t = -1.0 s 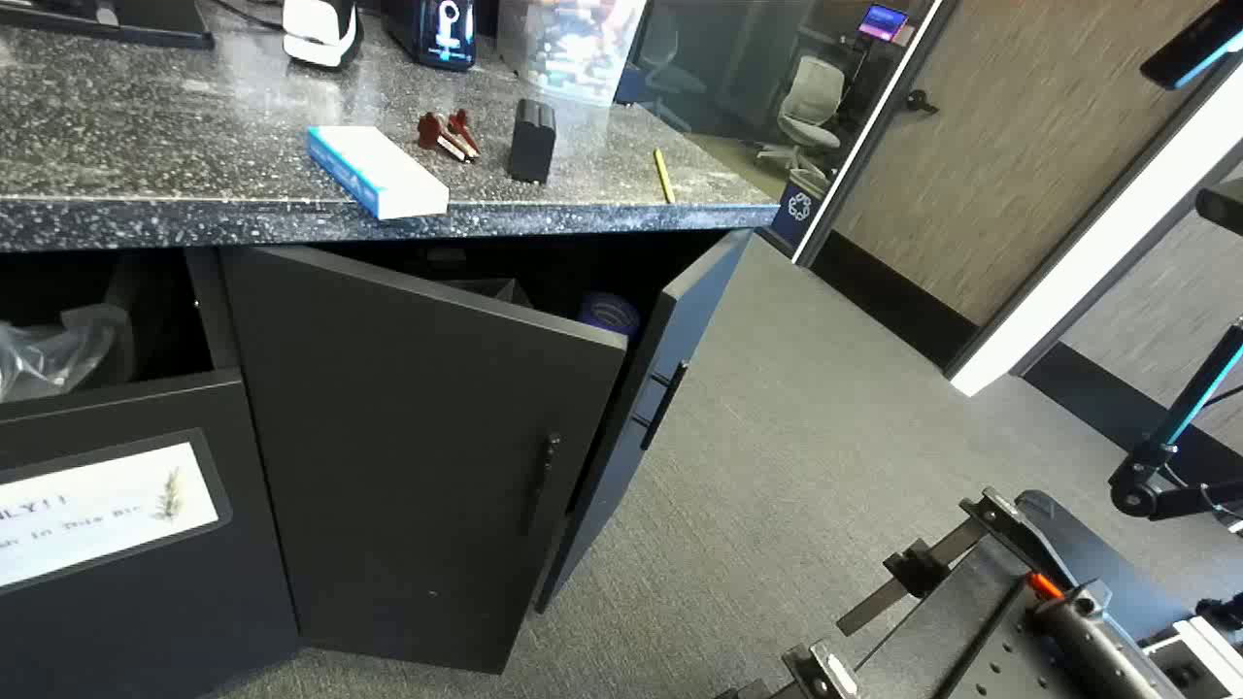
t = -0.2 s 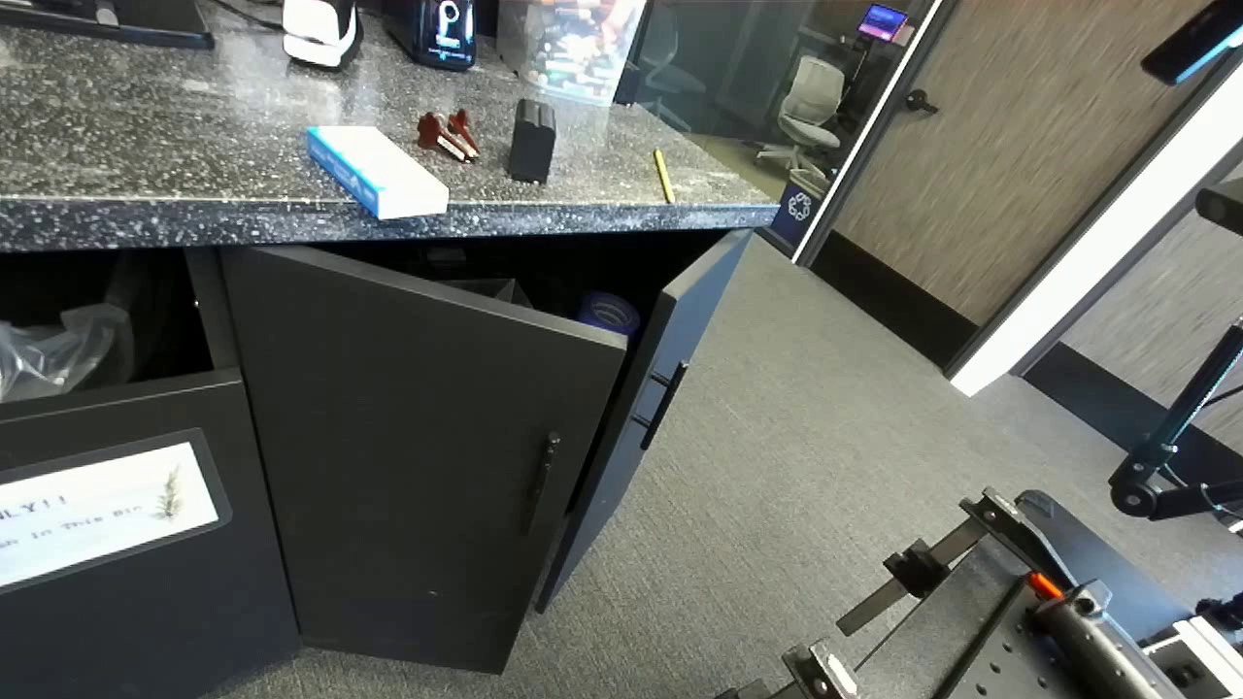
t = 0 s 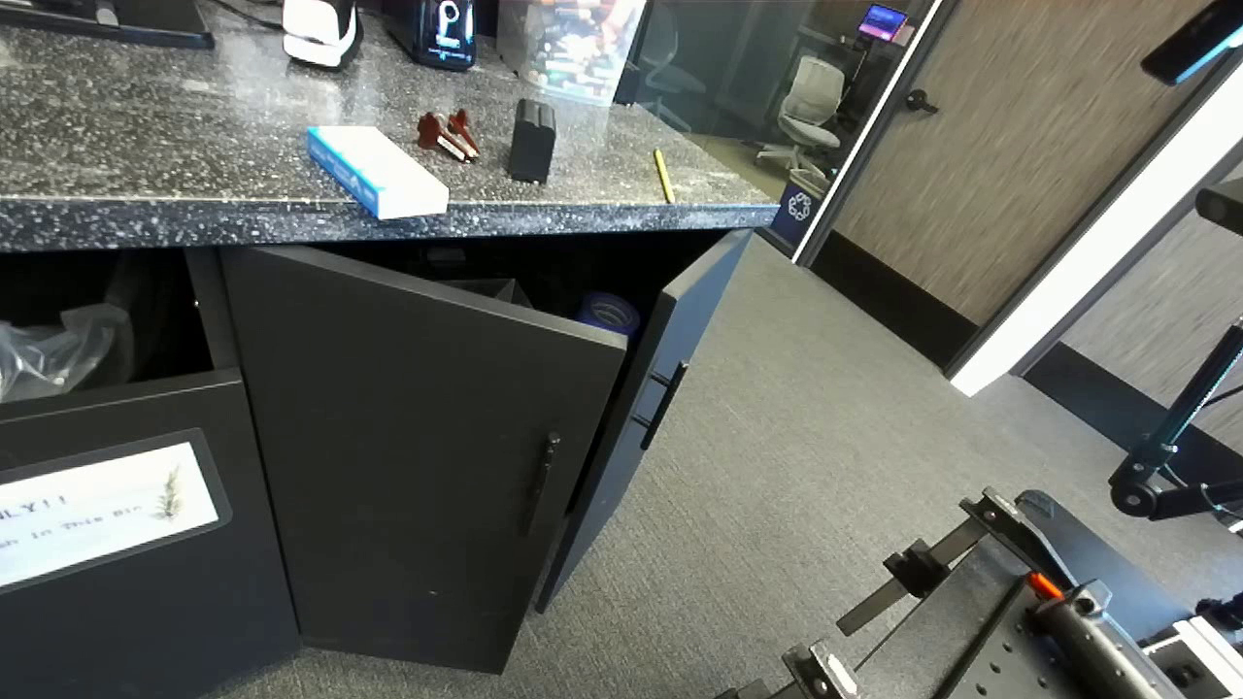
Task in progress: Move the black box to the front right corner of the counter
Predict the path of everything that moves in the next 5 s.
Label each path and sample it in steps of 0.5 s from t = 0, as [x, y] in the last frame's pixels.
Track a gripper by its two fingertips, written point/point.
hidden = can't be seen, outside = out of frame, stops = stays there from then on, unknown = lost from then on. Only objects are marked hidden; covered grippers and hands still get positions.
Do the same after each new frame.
black box: [532, 142] [532, 142] [532, 142] [532, 142] [532, 142] [532, 142] [537, 142] [578, 117] [684, 67] [783, 112] [795, 160]
robot gripper: [1103, 0]/[1152, 74] [950, 75]/[1011, 144] [765, 125]/[841, 173] [642, 89]/[724, 139] [548, 77]/[635, 125] [500, 102]/[589, 141] [516, 140]/[568, 161] [554, 119]/[597, 135] [665, 69]/[703, 87] [766, 113]/[797, 133] [778, 160]/[802, 184]

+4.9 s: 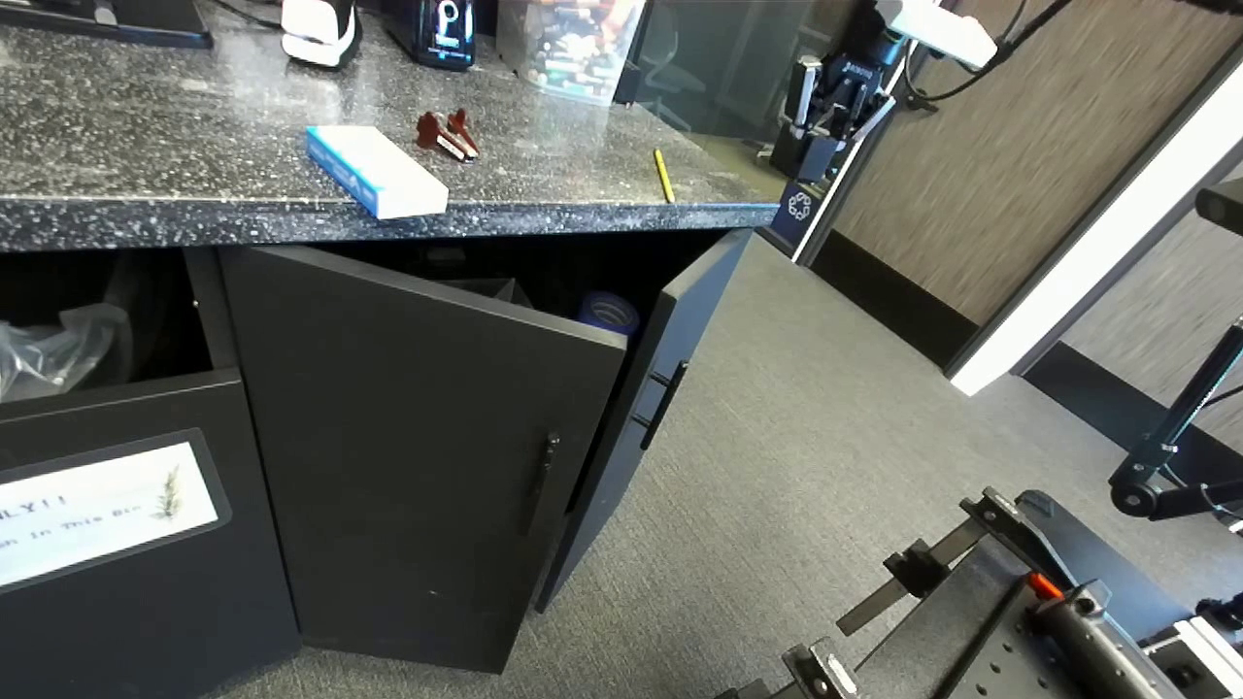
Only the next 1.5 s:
black box: [802, 153] [779, 176] [769, 179] [761, 175]
robot gripper: [785, 153]/[810, 177] [762, 176]/[784, 201] [754, 177]/[774, 204] [748, 173]/[767, 200]

